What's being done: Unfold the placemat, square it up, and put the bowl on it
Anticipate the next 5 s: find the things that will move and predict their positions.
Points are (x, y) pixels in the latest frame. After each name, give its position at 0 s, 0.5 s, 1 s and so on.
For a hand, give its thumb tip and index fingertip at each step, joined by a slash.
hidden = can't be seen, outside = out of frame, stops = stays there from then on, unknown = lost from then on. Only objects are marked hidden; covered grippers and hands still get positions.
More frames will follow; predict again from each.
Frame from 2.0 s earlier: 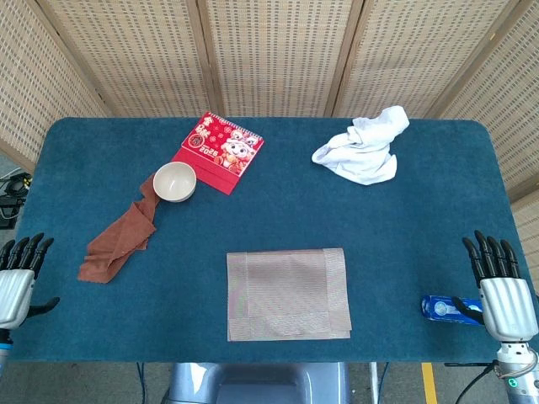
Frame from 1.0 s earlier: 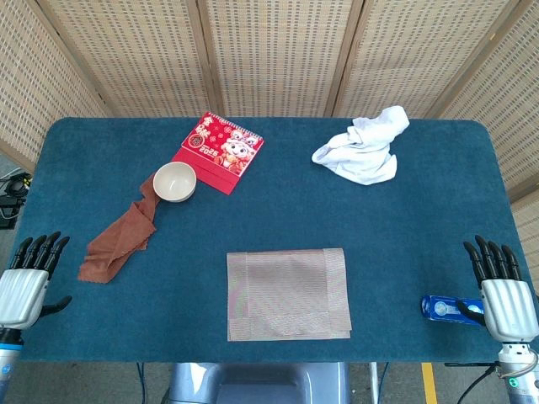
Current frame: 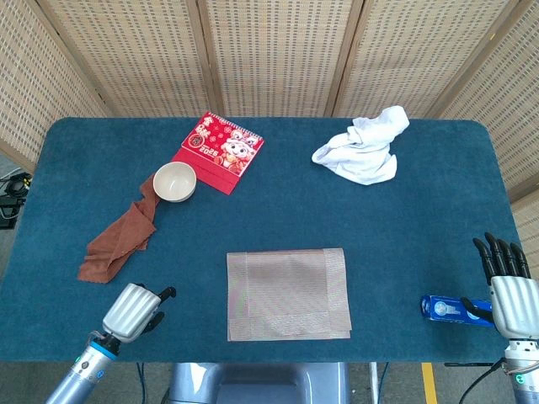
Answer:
left hand: (163, 315)/(174, 294) (201, 325)/(212, 309) (217, 337)/(229, 321) (224, 339)/(235, 324) (229, 338)/(240, 325) (234, 335)/(245, 325) (238, 332)/(248, 323) (239, 332)/(248, 322) (233, 317)/(242, 306) (237, 279)/(243, 268) (243, 238)/(248, 226)
right hand: (462, 299)/(474, 239) (467, 296)/(483, 237) (467, 296)/(484, 236) (466, 297)/(483, 237) (465, 297)/(482, 237) (464, 297)/(481, 237) (463, 298)/(480, 237) (463, 298)/(481, 238) (465, 297)/(483, 237) (473, 295)/(494, 234) (480, 291)/(504, 231)

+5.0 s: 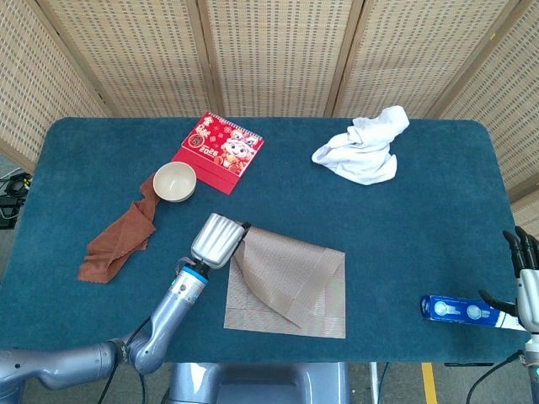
beige woven placemat: (285, 285) (284, 282) (283, 278) (283, 274) (284, 264) (286, 252) stops
left hand: (243, 238)/(248, 226) (244, 210)/(249, 197) (243, 188)/(248, 174) (245, 181)/(249, 166) (241, 176)/(244, 156) (220, 182)/(228, 141) (166, 200)/(176, 153) (104, 262)/(109, 207) (75, 284)/(74, 227) (74, 287)/(72, 230) (75, 288)/(73, 232)
right hand: (480, 291)/(504, 231) (481, 290)/(505, 231) (483, 290)/(507, 231) (480, 290)/(503, 231) (477, 292)/(498, 233) (472, 293)/(491, 235) (467, 296)/(481, 237) (461, 296)/(472, 238) (445, 300)/(451, 243) (418, 303)/(415, 259) (384, 313)/(376, 277)

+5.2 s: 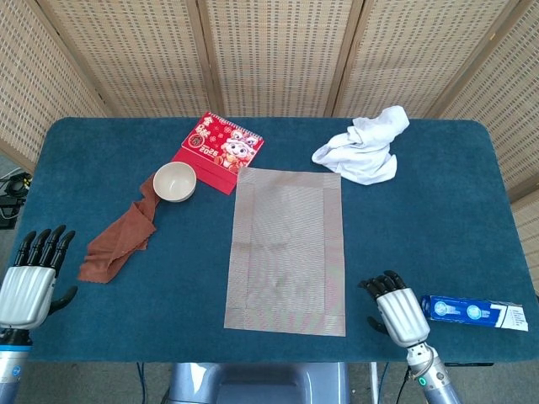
beige woven placemat: (286, 252) (286, 252) (286, 252) (286, 252) (286, 252) (287, 254) (290, 260) (291, 262) (296, 258) (302, 254) (321, 247)
left hand: (77, 288)/(74, 232) (67, 283)/(60, 226) (57, 278)/(46, 220) (57, 277)/(45, 220) (56, 276)/(43, 219) (56, 276)/(42, 218) stops
right hand: (369, 319)/(360, 284) (358, 331)/(347, 299) (351, 338)/(341, 308) (342, 340)/(332, 311) (338, 331)/(330, 306) (336, 326)/(329, 307) (340, 331)/(332, 312) (342, 332)/(334, 313) (354, 319)/(347, 299) (368, 302)/(362, 282) (396, 271)/(393, 257)

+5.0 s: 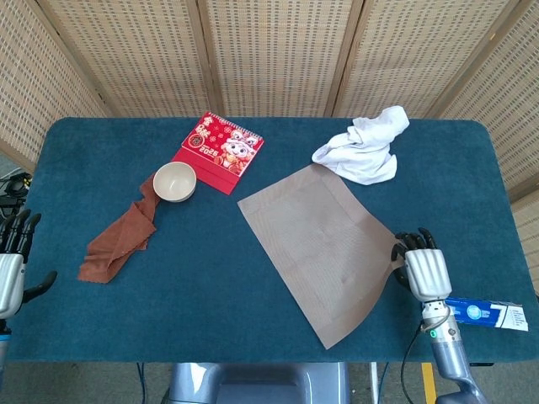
beige woven placemat: (321, 247) (326, 239) (331, 232) (344, 228) (348, 228) (351, 233) stops
left hand: (56, 272)/(40, 215) (56, 271)/(42, 213) (58, 271)/(43, 213) (59, 268)/(46, 211) (61, 269)/(48, 212) (61, 271)/(48, 214) (69, 273)/(58, 216) (96, 260)/(95, 207) (149, 232)/(160, 191) (201, 224)/(217, 196) (230, 230)/(245, 209)
right hand: (396, 271)/(393, 257) (399, 237)/(398, 228) (403, 220)/(404, 210) (413, 202)/(415, 190) (420, 208)/(421, 186) (437, 236)/(447, 182) (455, 269)/(472, 214) (471, 277)/(493, 223) (484, 271)/(511, 217) (490, 268)/(521, 214) (495, 266)/(529, 213)

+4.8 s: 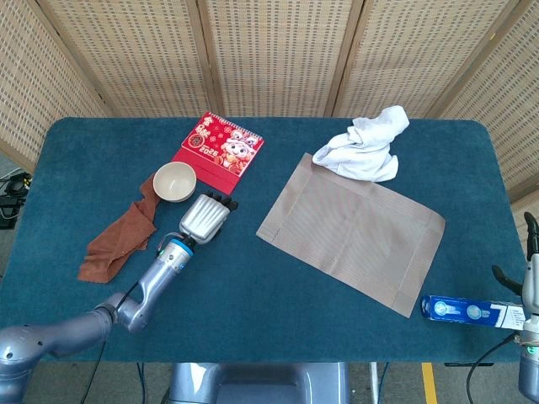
beige woven placemat: (351, 233) (351, 233) (351, 233) (351, 233) (351, 233) (350, 234) (345, 235) (332, 235) (318, 241) (303, 250) (296, 259)
left hand: (221, 229)/(237, 205) (245, 232)/(259, 215) (257, 234)/(270, 217) (265, 235)/(277, 219) (267, 235)/(278, 221) (264, 236)/(275, 221) (258, 235)/(269, 221) (245, 237)/(257, 223) (231, 252)/(243, 238) (218, 273)/(231, 260) (215, 294)/(228, 282)
right hand: (494, 267)/(526, 213) (496, 266)/(532, 212) (500, 265)/(537, 212) (504, 264)/(537, 211) (504, 263)/(537, 211) (500, 264)/(537, 211) (499, 264)/(537, 212) (497, 265)/(536, 212) (492, 266)/(531, 213) (489, 267)/(526, 214) (487, 268)/(522, 215)

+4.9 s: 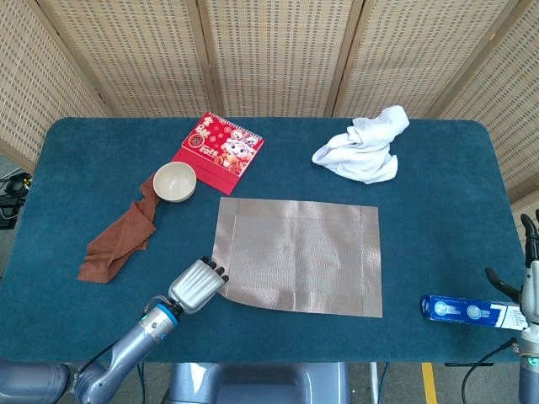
beige woven placemat: (296, 258) (295, 263) (291, 267) stops
cream bowl: (174, 182) (174, 182) (174, 182) (174, 182) (174, 182) (174, 182) (174, 182) (174, 182) (173, 185) (175, 187) (208, 208)
left hand: (215, 291)/(227, 279) (216, 306)/(230, 295) (211, 310)/(225, 297) (189, 302)/(218, 266) (170, 254)/(192, 209) (164, 212)/(177, 178) (161, 199)/(167, 179) (170, 204)/(176, 183) (174, 204)/(179, 184) (179, 205)/(183, 185) (207, 228)/(214, 205)

